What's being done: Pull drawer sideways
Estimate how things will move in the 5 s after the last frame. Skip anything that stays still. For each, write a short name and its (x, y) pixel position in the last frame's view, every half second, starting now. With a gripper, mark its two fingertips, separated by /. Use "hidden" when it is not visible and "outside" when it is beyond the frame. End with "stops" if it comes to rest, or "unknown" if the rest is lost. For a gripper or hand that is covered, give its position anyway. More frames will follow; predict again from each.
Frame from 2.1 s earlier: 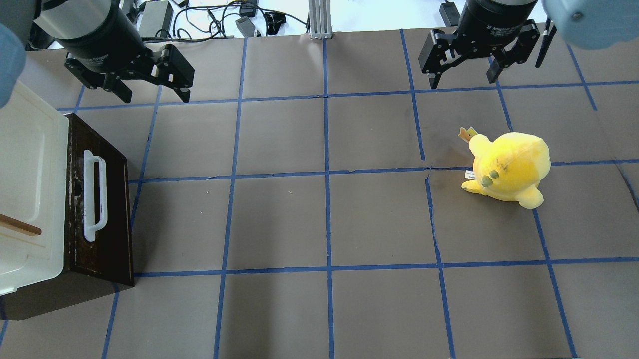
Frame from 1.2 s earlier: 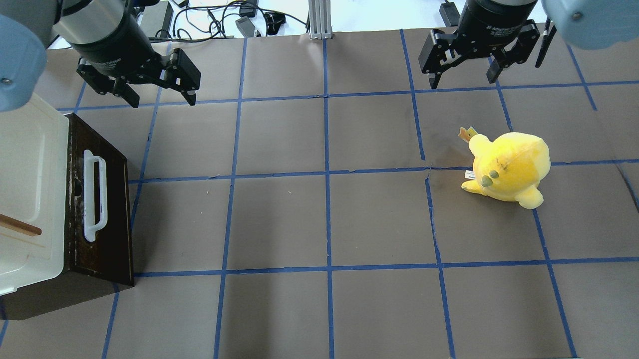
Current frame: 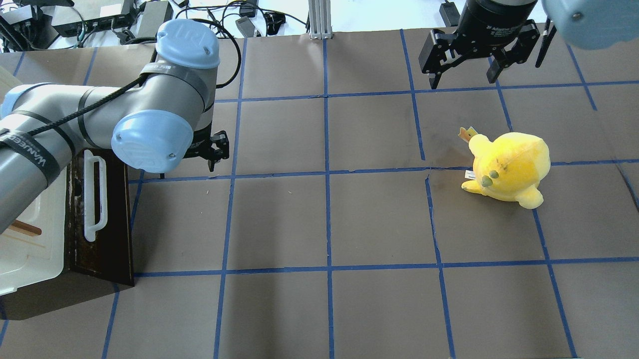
robot's left gripper: (165, 174)/(209, 167) (129, 188)/(173, 189) (103, 189)/(145, 195) (97, 177)/(138, 186) (93, 170)/(132, 182) (90, 173)/(126, 187) (84, 177)/(117, 190) (84, 182)/(112, 192) (85, 182)/(113, 192) (88, 183)/(109, 191) (92, 183)/(109, 190)

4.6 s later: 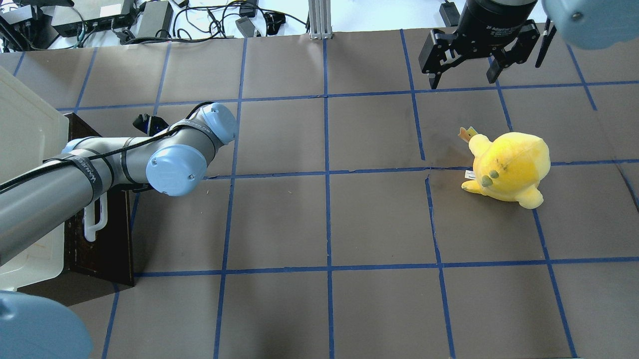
dark wooden drawer with white handle: (58, 202) (58, 202) (58, 202) (58, 202) (58, 202) (60, 201) (65, 197) (71, 195) (80, 196) (89, 196) (97, 195)
robot's left gripper: (90, 183)/(109, 190) (92, 184)/(108, 190) (91, 185)/(107, 191) (93, 186)/(103, 190) (95, 186)/(103, 189) (97, 186)/(105, 189) (103, 177)/(111, 180) (110, 175)/(117, 178) (116, 179)/(124, 182) (128, 179)/(135, 182) (139, 180)/(146, 183)

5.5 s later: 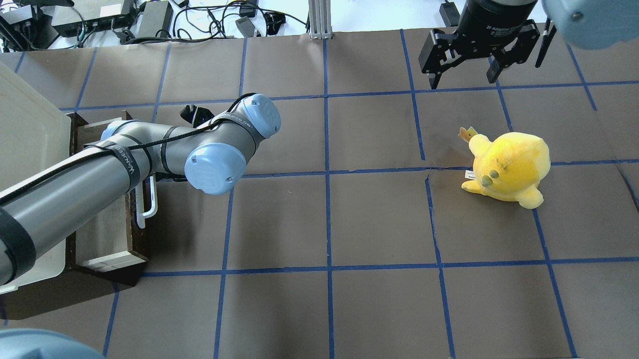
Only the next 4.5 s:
robot's left gripper: (145, 175)/(152, 178) (148, 173)/(156, 177) (150, 173)/(158, 176) (153, 173)/(160, 176) (148, 170)/(164, 177) (147, 156)/(176, 168) (169, 144)/(213, 153) (180, 125)/(231, 126) (158, 109)/(210, 106) (147, 107)/(200, 104)

